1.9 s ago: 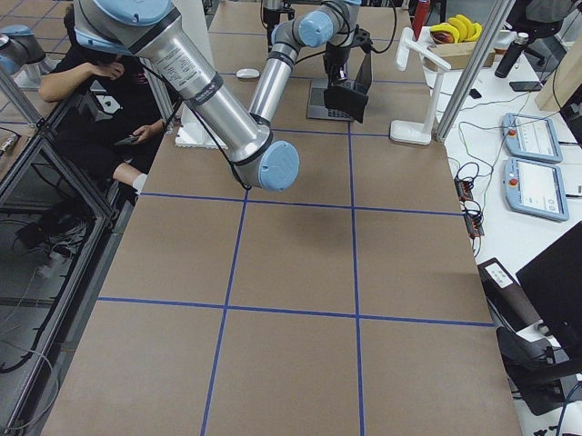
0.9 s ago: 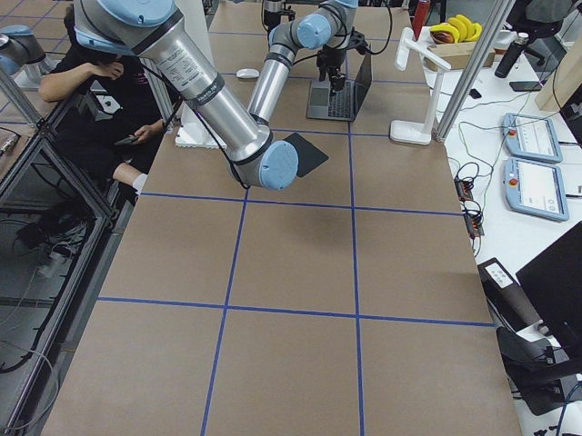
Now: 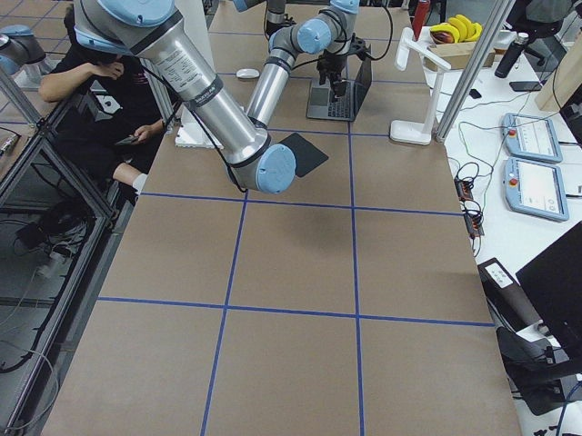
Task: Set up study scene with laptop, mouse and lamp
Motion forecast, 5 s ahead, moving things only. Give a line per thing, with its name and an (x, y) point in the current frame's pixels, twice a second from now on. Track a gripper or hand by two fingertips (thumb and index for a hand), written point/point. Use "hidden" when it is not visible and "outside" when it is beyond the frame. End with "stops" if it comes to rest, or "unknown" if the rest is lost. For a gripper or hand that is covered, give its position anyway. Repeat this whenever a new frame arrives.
robot's left gripper: (269, 52)/(270, 61) (265, 53)/(267, 63) (259, 57)/(260, 67) (255, 62)/(255, 73) (251, 65)/(251, 75) (248, 66)/(248, 76) (247, 68)/(247, 76) (247, 69)/(247, 76) (247, 69)/(247, 75) (250, 67)/(250, 74) (262, 72)/(261, 77)
robot's right gripper: (322, 86)/(333, 102) (320, 91)/(331, 108) (319, 102)/(330, 118) (318, 102)/(329, 118) (317, 102)/(329, 118) (317, 102)/(328, 118) (317, 103)/(328, 118) (316, 104)/(327, 119) (316, 104)/(327, 120) (316, 106)/(327, 121) (316, 109)/(326, 125)

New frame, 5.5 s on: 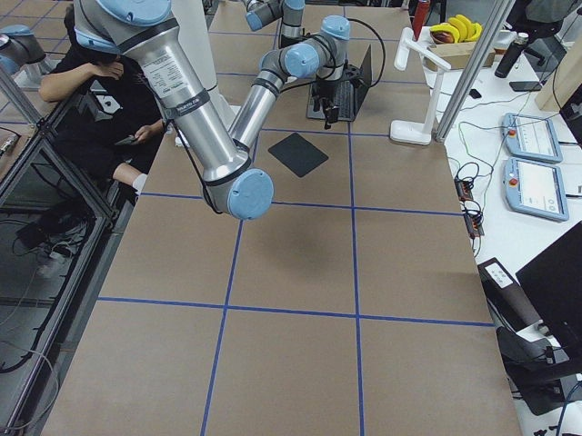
white computer mouse: hidden hidden hidden (308, 117) (311, 130) (314, 144) (316, 149) stops
hand on the left: (118, 64)/(124, 71) (118, 64)/(124, 71) (118, 64)/(124, 71) (118, 64)/(124, 71) (118, 64)/(124, 71) (118, 64)/(124, 71) (118, 64)/(124, 71) (118, 64)/(124, 71) (118, 68)/(122, 76) (117, 72)/(120, 83) (118, 89)/(121, 100)
robot's left gripper: (282, 75)/(282, 81) (292, 82)/(292, 88) (301, 96)/(301, 102) (308, 111)/(310, 118) (313, 126)/(315, 134) (312, 135)/(314, 143) (310, 136)/(311, 145) (307, 120)/(307, 131) (306, 84)/(303, 94) (316, 59)/(313, 68) (326, 32)/(322, 40)
robot's right gripper: (316, 112)/(326, 128) (316, 113)/(327, 130) (318, 113)/(328, 130) (321, 117)/(331, 135) (325, 121)/(334, 139) (326, 125)/(335, 143) (326, 125)/(335, 144) (328, 126)/(337, 145) (342, 135)/(351, 152) (357, 153)/(364, 172) (355, 161)/(361, 181)

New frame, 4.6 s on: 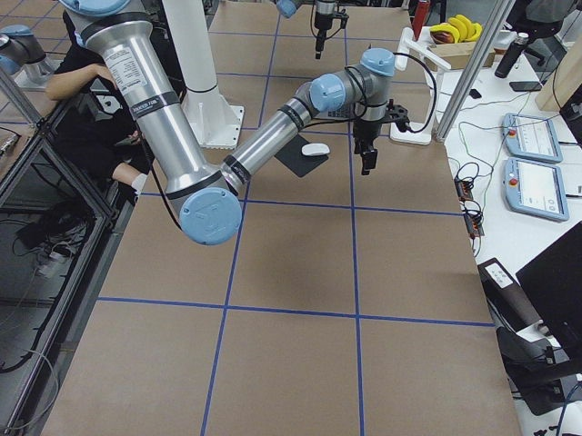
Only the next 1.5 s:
hand on the left: (116, 73)/(120, 84) (118, 92)/(121, 103) (120, 111)/(122, 121) (122, 130)/(124, 138)
robot's left gripper: (317, 55)/(315, 63) (327, 28)/(323, 36) (333, 3)/(328, 11) outside
robot's right gripper: (357, 154)/(365, 173) (354, 165)/(360, 185) (354, 201)/(358, 226) (334, 246)/(336, 276)

